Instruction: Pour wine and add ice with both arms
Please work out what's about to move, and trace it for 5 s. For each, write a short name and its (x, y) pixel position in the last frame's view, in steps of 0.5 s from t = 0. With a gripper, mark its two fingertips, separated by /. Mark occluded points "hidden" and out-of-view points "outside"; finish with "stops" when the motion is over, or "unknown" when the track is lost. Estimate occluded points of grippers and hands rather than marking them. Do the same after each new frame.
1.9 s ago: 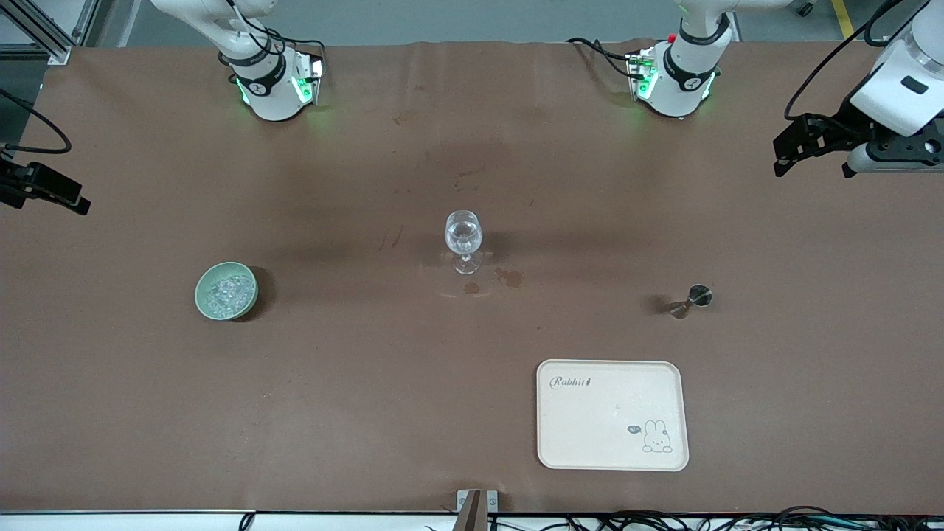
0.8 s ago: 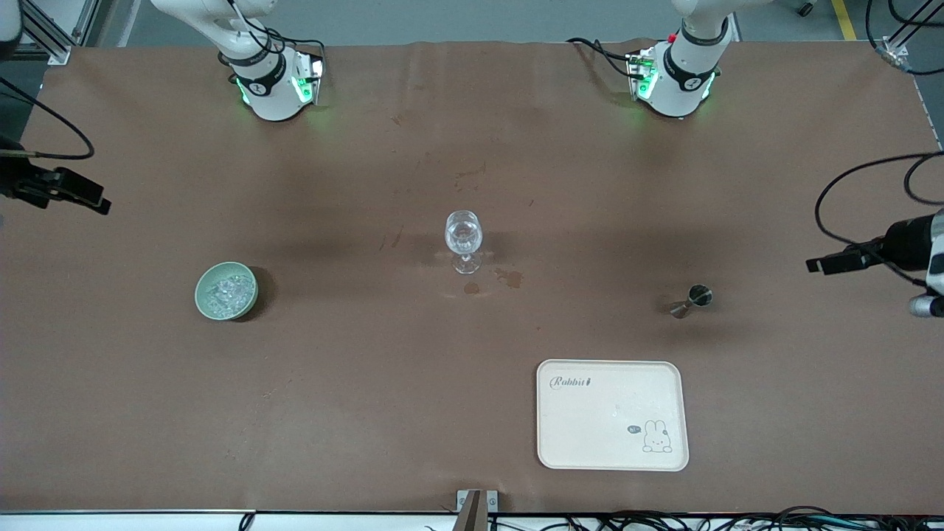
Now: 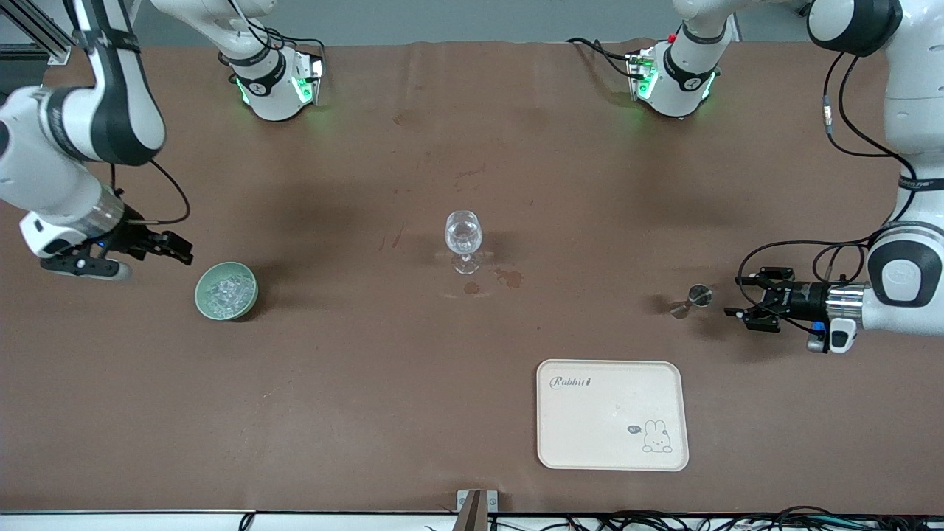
small steel jigger: (693, 301) (693, 301) (693, 301) (693, 301) (693, 301) (690, 301) (677, 301) (657, 296) (637, 291) (611, 282) (554, 260)
robot's left gripper: (725, 311)/(734, 282) (703, 317)/(707, 291) (691, 317)/(694, 294) (683, 314)/(686, 294) (682, 309)/(683, 299) (679, 309)/(680, 300) (669, 310)/(670, 301) (637, 299)/(640, 289) (625, 295)/(628, 285) (610, 292)/(613, 283) (558, 274)/(563, 264)
robot's right gripper: (145, 257)/(189, 261) (188, 283)/(226, 289) (208, 284)/(231, 288) (213, 285)/(232, 288) (215, 285)/(233, 287) (216, 286)/(233, 288) (217, 286)/(233, 289) (218, 286)/(233, 288) (219, 284)/(229, 286) (192, 293)/(204, 295) (115, 262)/(129, 263)

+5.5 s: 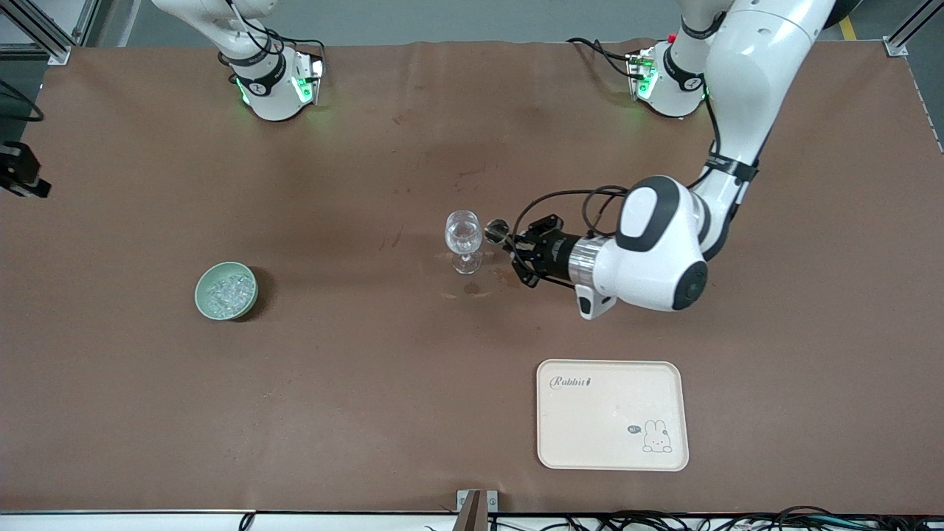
small steel jigger: (497, 237) (486, 235) (477, 229) (475, 227) (475, 225) (475, 224) (501, 244) (561, 289) (620, 330) (659, 340) (664, 344)
robot's left gripper: (505, 247)/(509, 237) (497, 248)/(500, 239) (487, 239)/(490, 229) (491, 239)/(494, 230) (490, 236)/(493, 227) (491, 236)/(495, 227) (489, 237)/(493, 228) (538, 293)/(540, 283) (623, 342)/(623, 331) (663, 354)/(663, 344) (663, 356)/(663, 347)
robot's right gripper: (29, 191)/(47, 192) (22, 194)/(40, 195) (25, 195)/(42, 196) (25, 196)/(43, 196) (25, 196)/(43, 196) (25, 196)/(43, 196) (26, 196)/(43, 196) (43, 195)/(60, 195) (202, 181)/(218, 183) (369, 198)/(383, 201) (443, 205)/(454, 209)

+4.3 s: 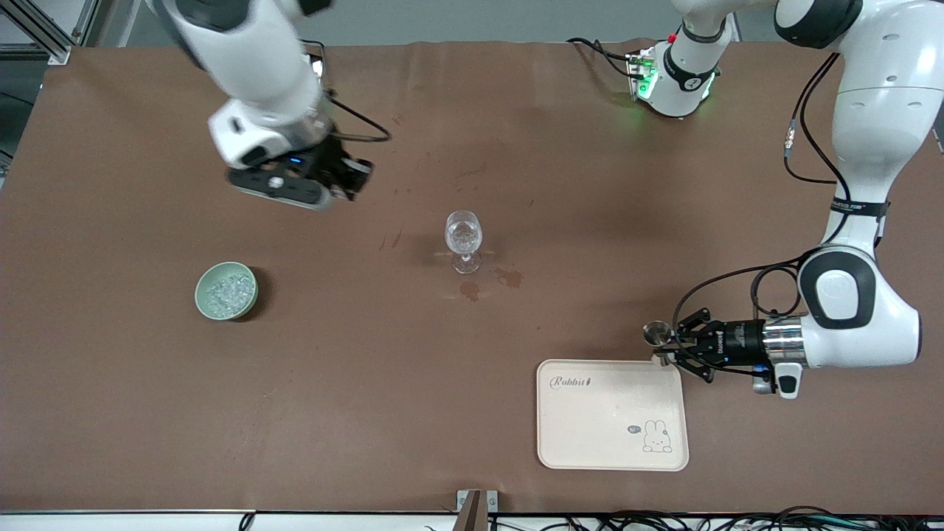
small steel jigger: (658, 339) (663, 343) (665, 361) (657, 388) (653, 399) stops
robot's left gripper: (654, 352)/(654, 342) (668, 354)/(668, 345) (659, 369)/(657, 359) (652, 405)/(648, 395) (649, 410)/(644, 400) (659, 421)/(643, 390) (684, 418)/(671, 377) (748, 394)/(750, 356) (823, 342)/(872, 327) (808, 275)/(875, 269) (793, 192)/(856, 189)
robot's right gripper: (333, 191)/(347, 194) (428, 204)/(440, 208) (450, 214)/(462, 218) (454, 218)/(466, 222) (454, 220)/(465, 224) (453, 221)/(464, 225) (452, 222)/(464, 225) (449, 220)/(466, 226) (431, 221)/(473, 236) (313, 219)/(360, 244) (149, 215)/(203, 241)

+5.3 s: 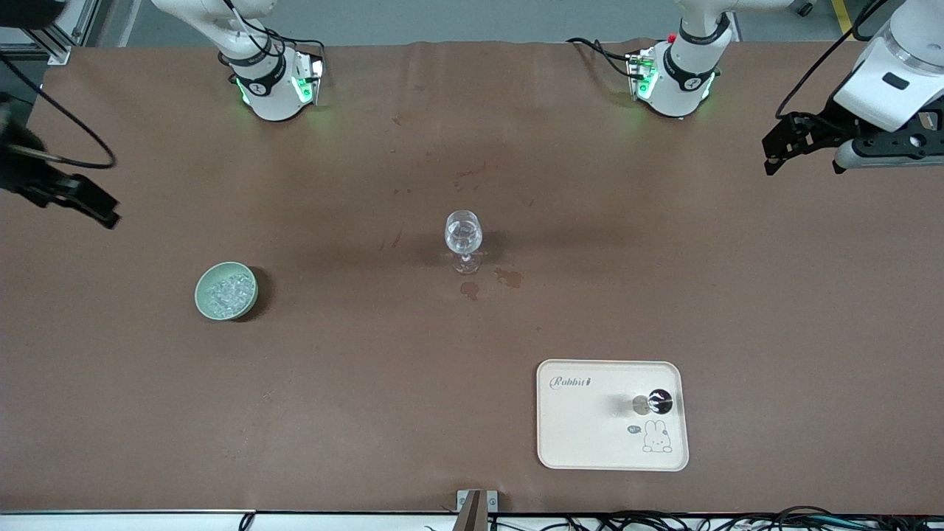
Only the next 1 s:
robot's right gripper: (49, 203)/(110, 222) outside/(50, 208) outside/(61, 210)

